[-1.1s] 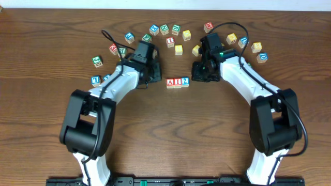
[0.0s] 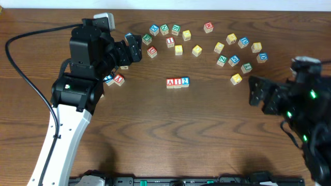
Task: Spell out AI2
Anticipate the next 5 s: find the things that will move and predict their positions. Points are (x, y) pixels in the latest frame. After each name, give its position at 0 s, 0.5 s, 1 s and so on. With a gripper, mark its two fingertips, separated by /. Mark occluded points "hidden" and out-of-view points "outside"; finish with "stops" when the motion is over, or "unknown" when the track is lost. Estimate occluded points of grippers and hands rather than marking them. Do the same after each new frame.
robot's left gripper: (112, 40)/(139, 37) (112, 40)/(139, 37) (112, 40)/(139, 37) (112, 40)/(139, 37) (112, 40)/(139, 37) (112, 40)/(139, 37) (112, 40)/(139, 37) (112, 40)/(139, 37) (112, 40)/(139, 37) (89, 63)/(116, 58) (74, 94)/(102, 89)
robot's right gripper: (251, 78)/(285, 83) (261, 83)/(296, 87) (252, 81)/(288, 78) (241, 99)/(272, 95) (235, 104)/(265, 99) (232, 108)/(259, 103) stops

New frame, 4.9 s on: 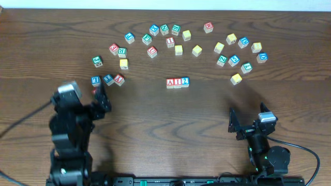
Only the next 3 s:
robot's left gripper: (74, 91)/(101, 85) (78, 104)/(106, 101) (78, 107)/(106, 105) stops

